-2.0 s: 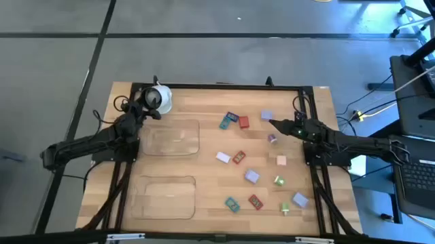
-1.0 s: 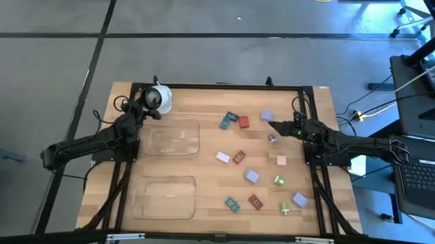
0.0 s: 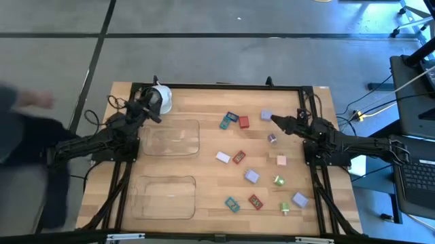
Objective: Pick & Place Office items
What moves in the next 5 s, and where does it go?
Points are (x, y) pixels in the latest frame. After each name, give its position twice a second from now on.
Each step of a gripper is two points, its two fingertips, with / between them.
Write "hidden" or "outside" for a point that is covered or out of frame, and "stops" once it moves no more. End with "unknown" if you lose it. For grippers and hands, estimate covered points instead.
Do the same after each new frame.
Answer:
teal rectangular stamp: (225, 123) (225, 123) (225, 123) (225, 123) (225, 123) (225, 123) (225, 123) hidden hidden hidden (244, 91)
robot's left gripper: (155, 93)/(163, 98) (160, 88)/(166, 98) (194, 91)/(201, 103) (228, 99)/(234, 110) (228, 114)/(236, 123) (221, 115)/(231, 122) (220, 118)/(228, 125) (220, 119)/(227, 127) (223, 124)/(227, 128) (235, 110)/(238, 115) (243, 87)/(247, 92)
robot's right gripper: (271, 117)/(271, 115) (276, 108)/(275, 105) (270, 108)/(275, 101) (269, 109)/(275, 99) (269, 109)/(276, 98) (269, 110)/(275, 99) (270, 108)/(278, 96) (270, 107)/(278, 96) (270, 107)/(278, 96) (270, 107)/(278, 95) (280, 94)/(292, 88)

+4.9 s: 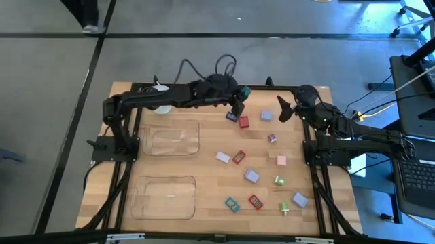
teal rectangular stamp: (245, 91) (233, 94) (204, 115) hidden hidden (182, 142) stops
robot's left gripper: (243, 91)/(247, 96) (229, 95)/(232, 100) (192, 118)/(196, 123) (179, 131)/(183, 136) (178, 137)/(182, 141) (179, 136)/(185, 142) (182, 126)/(188, 134) (216, 90)/(221, 101) (226, 101)/(229, 115) (232, 109)/(233, 121) (230, 109)/(231, 121)

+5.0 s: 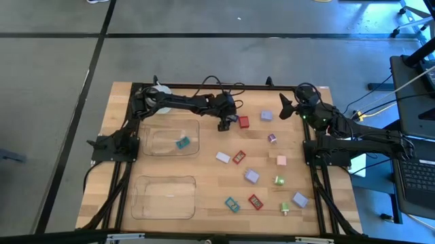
red rectangular stamp: (244, 122) (244, 122) (244, 122) (244, 122) (244, 122) (245, 123) (244, 123) (244, 110) (249, 91) (253, 96) (253, 95)
robot's left gripper: (230, 109)/(231, 121) (229, 109)/(231, 120) (211, 99)/(215, 111) (191, 72)/(199, 85) (180, 66)/(190, 79) (181, 64)/(189, 79) (179, 62)/(188, 75) (187, 69)/(197, 80) (215, 74)/(223, 87) (243, 86)/(248, 103) (251, 91)/(253, 105)
robot's right gripper: (280, 94)/(292, 88) (271, 101)/(281, 94) (256, 112)/(265, 110) (244, 117)/(254, 115) (237, 120)/(248, 117) (240, 124)/(252, 121) (244, 127)/(249, 124) (242, 116)/(245, 114) (248, 94)/(249, 90) (250, 101)/(249, 95) (250, 101)/(249, 95)

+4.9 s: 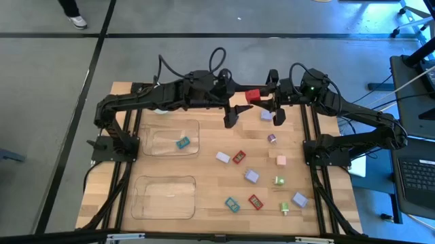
red rectangular stamp: (253, 96) (253, 95) (253, 95) (251, 93) (232, 96) (187, 144) (176, 167) (167, 186) (167, 192) (167, 195) (169, 195)
robot's left gripper: (250, 90)/(253, 105) (251, 91)/(253, 101) (253, 93)/(254, 100) (251, 89)/(253, 95) (230, 88)/(233, 94) (184, 139)/(187, 144) (169, 174)/(171, 179) (167, 180)/(168, 186) (166, 186)/(169, 191) (167, 189)/(172, 194) (171, 193)/(177, 197)
robot's right gripper: (250, 101)/(249, 95) (250, 100)/(249, 94) (250, 101)/(249, 93) (250, 104)/(249, 91) (257, 106)/(259, 90) (256, 108)/(259, 94) (250, 108)/(254, 96) (245, 113)/(250, 105) (257, 116)/(264, 106) (258, 116)/(264, 105) (260, 110)/(267, 99)

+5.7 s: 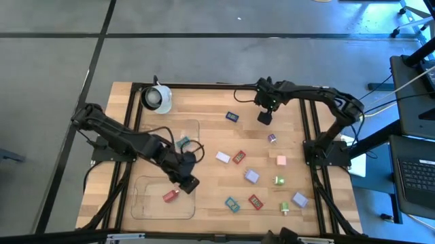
lavender rectangular stamp: hidden (266, 115) (266, 115) hidden (252, 87) (247, 79) (245, 94) (241, 87) (238, 86) stops
robot's left gripper: (188, 184)/(192, 188) (194, 147)/(198, 150) (198, 115)/(202, 119) (197, 106)/(203, 112) (188, 91)/(197, 98) (209, 85)/(218, 95) (228, 90)/(235, 106) (229, 85)/(238, 102) (229, 80)/(240, 95) (229, 79)/(240, 93) (228, 77)/(237, 90)
robot's right gripper: (263, 117)/(269, 107) (264, 120)/(268, 110) (265, 118)/(268, 112) (261, 113)/(265, 107) (248, 88)/(252, 82) (246, 79)/(246, 74) (245, 94)/(242, 89) (243, 75)/(244, 74) (238, 80)/(238, 78) (234, 84)/(234, 81) (234, 83)/(234, 81)

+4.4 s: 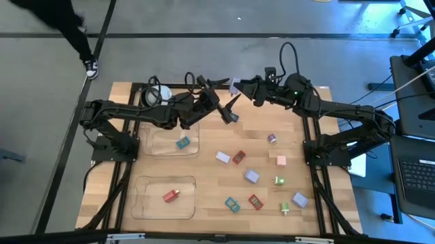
lavender rectangular stamp: (235, 87) (235, 85) (235, 84) (236, 83) (237, 102) (244, 129) (241, 138) (239, 142) (240, 144) (240, 146) (226, 153)
robot's left gripper: (230, 79)/(241, 94) (227, 77)/(238, 90) (230, 79)/(236, 88) (231, 80)/(237, 88) (228, 99)/(234, 111) (235, 122)/(234, 134) (241, 130)/(237, 142) (241, 137)/(236, 148) (242, 142)/(238, 149) (242, 143)/(238, 149) (228, 147)/(226, 152)
robot's right gripper: (234, 84)/(234, 81) (234, 83)/(234, 81) (234, 82)/(234, 80) (235, 82)/(234, 80) (233, 101)/(234, 96) (245, 135)/(241, 130) (241, 144)/(237, 141) (239, 143)/(234, 140) (240, 143)/(235, 141) (240, 140)/(232, 137) (243, 120)/(236, 118)

